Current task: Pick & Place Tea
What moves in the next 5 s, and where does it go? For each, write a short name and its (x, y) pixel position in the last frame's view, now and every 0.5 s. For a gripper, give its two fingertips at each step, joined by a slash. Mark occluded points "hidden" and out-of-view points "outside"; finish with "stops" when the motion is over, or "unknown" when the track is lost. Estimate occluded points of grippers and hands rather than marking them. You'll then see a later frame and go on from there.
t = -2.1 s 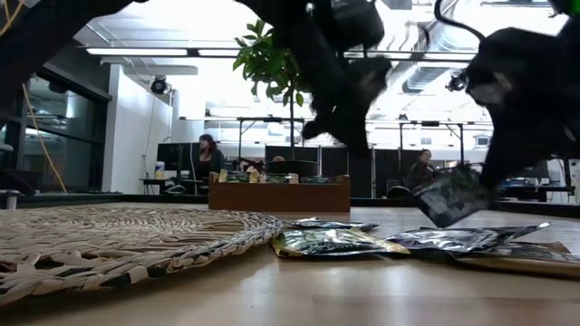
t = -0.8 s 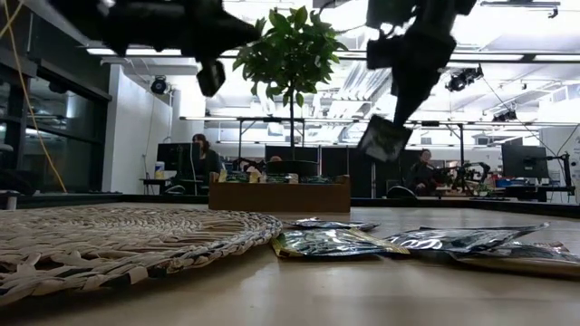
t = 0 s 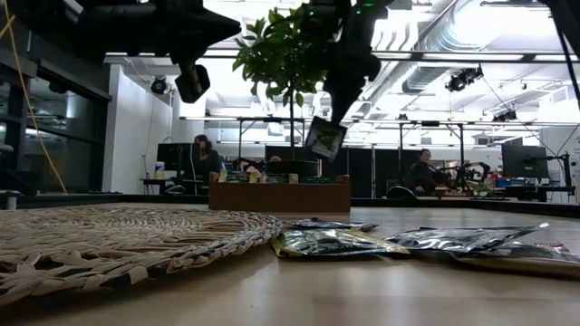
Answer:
dark foil tea packet: (324, 139) (319, 159) (319, 160) (320, 160) (320, 160) (319, 171) (317, 179) stops
robot's left gripper: (240, 27)/(240, 24) (238, 24)/(237, 21) (237, 23)/(236, 20) (236, 22)/(235, 19) (235, 20)/(234, 17) (234, 20)/(233, 17) (231, 26)/(230, 23) (227, 51)/(227, 48) (223, 76)/(223, 74) (227, 135)/(227, 133) (248, 153)/(248, 151)
robot's right gripper: (337, 126)/(337, 126) (329, 146)/(329, 146) (330, 147)/(330, 147) (330, 147)/(330, 147) (330, 147)/(330, 147) (335, 158)/(335, 158) (333, 157)/(335, 158) (330, 143)/(332, 145) (332, 132)/(334, 134) (338, 117)/(338, 117) (347, 165)/(347, 165)

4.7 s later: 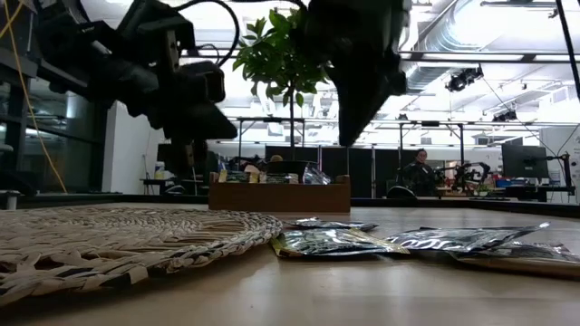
dark blue tea packet: (332, 225) (332, 225) (332, 225) (332, 225) (331, 223) (329, 218) (329, 218) (327, 219) (314, 216) (312, 211) (327, 201)
robot's left gripper: (237, 133)/(237, 130) (272, 156)/(273, 154) (291, 200)/(293, 197) (291, 214)/(293, 212) (288, 218)/(290, 216) (288, 219)/(290, 217) (291, 214)/(303, 196) (293, 218)/(310, 195) (296, 218)/(313, 196) (304, 210)/(305, 209) (304, 206)/(305, 206)
robot's right gripper: (348, 142)/(348, 142) (340, 181)/(340, 181) (362, 194)/(362, 194) (358, 192)/(358, 192) (367, 220)/(367, 220) (372, 230)/(372, 230) (374, 230)/(374, 230) (371, 229)/(371, 229) (348, 221)/(348, 221) (347, 221)/(347, 221) (351, 182)/(351, 182)

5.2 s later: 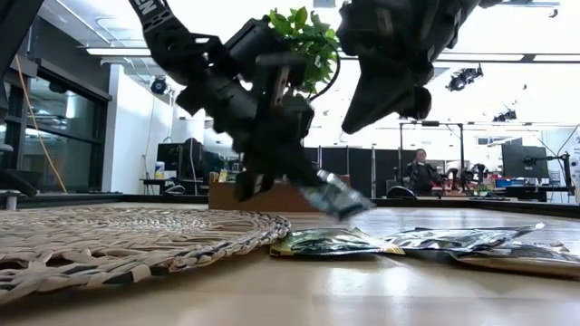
dark blue tea packet: (336, 196) (341, 172) (345, 153) (346, 151) (347, 150) (347, 157) (354, 169) (357, 156) (329, 147) (314, 168) (319, 180)
robot's left gripper: (316, 186)/(317, 186) (329, 148)/(329, 148) (334, 139)/(334, 139) (338, 134)/(338, 134) (338, 133)/(338, 133) (333, 143)/(332, 137) (282, 182)/(281, 169) (274, 135)/(273, 112) (278, 67)/(273, 35) (281, 68)/(278, 35) (281, 75)/(278, 42)
robot's right gripper: (346, 135)/(346, 135) (354, 125)/(358, 137) (348, 124)/(352, 140) (346, 124)/(348, 133) (349, 123)/(349, 125) (350, 124)/(350, 124) (362, 146)/(362, 146) (366, 124)/(366, 124) (347, 131)/(347, 131) (324, 159)/(324, 159) (329, 163)/(329, 163)

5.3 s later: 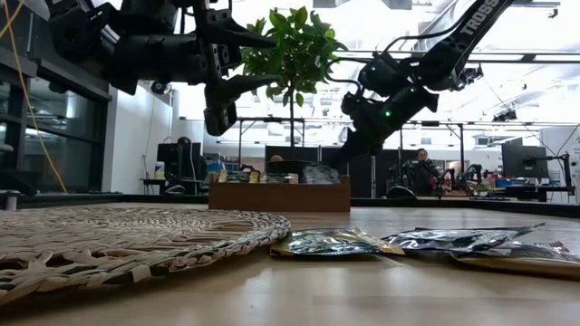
robot's left gripper: (280, 75)/(278, 43) (280, 80)/(278, 48) (279, 78)/(276, 46) (269, 100)/(270, 67) (317, 101)/(321, 63) (391, 119)/(407, 67) (418, 171)/(448, 120) (403, 192)/(432, 151) (400, 194)/(429, 150) (389, 206)/(417, 163) (389, 205)/(418, 163)
robot's right gripper: (331, 165)/(331, 165) (332, 166)/(332, 167) (328, 153)/(331, 157) (371, 122)/(364, 130) (457, 106)/(425, 108) outside/(519, 154) outside/(565, 130) (571, 35)/outside outside outside outside

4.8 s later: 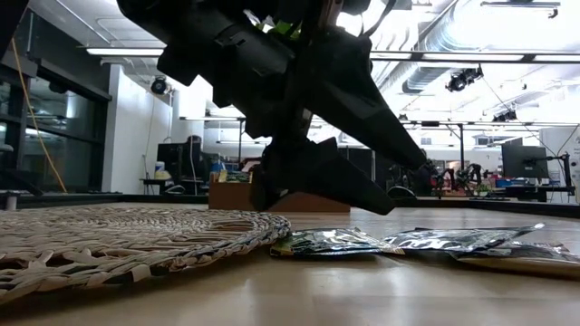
purple foil tea packet: (458, 239) (458, 239) (458, 239) (458, 239) (452, 239) (446, 240) (439, 237) (433, 220) (450, 190) (513, 189) (493, 175)
green and yellow tea packet: (333, 242) (333, 242) (333, 242) (333, 242) (330, 241) (326, 241) (326, 232) (325, 230) (324, 237) stops
gold foil tea packet: (524, 259) (524, 259) (524, 259) (524, 259) (524, 259) (524, 259) (513, 258) (506, 256) (525, 258) (549, 268) (562, 273)
robot's left gripper: (389, 205)/(418, 163) (389, 205)/(417, 160) (388, 204)/(417, 159) (389, 204)/(418, 158) (388, 204)/(417, 158) (388, 204)/(417, 159) (388, 205)/(417, 159) (387, 205)/(416, 158) (389, 202)/(418, 155) (390, 195)/(409, 151) (412, 133)/(415, 90)
robot's right gripper: outside outside outside outside (539, 232)/(465, 194) (530, 234)/(457, 201) (519, 259)/(470, 236) (503, 254)/(500, 253) (486, 138)/(485, 138) (548, 139)/(548, 139) (533, 124)/(533, 124)

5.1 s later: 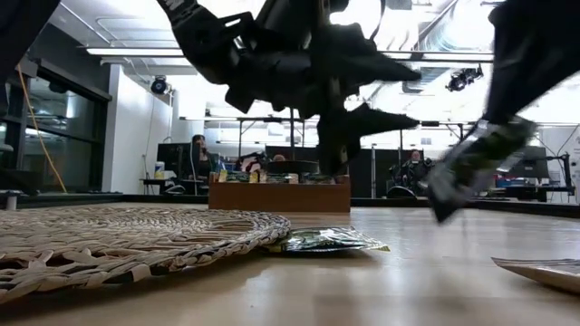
purple foil tea packet: (476, 168) (439, 150) (418, 113) (409, 93) (415, 99) (418, 91) (417, 59) (416, 28) (415, 9) hidden hidden
robot's left gripper: (415, 122)/(417, 79) (426, 97)/(426, 53) (409, 124)/(408, 85) (404, 102)/(403, 89) (407, 96)/(407, 96) (414, 108)/(414, 108) (422, 110)/(422, 110) (427, 30)/(427, 30) outside outside outside
robot's right gripper: (504, 121)/(504, 121) (461, 106)/(461, 106) (457, 62)/(457, 62) (438, 63)/(438, 63) (422, 61)/(420, 59) (472, 83)/(453, 94) (454, 29)/(460, 53) outside/(447, 18) outside outside outside

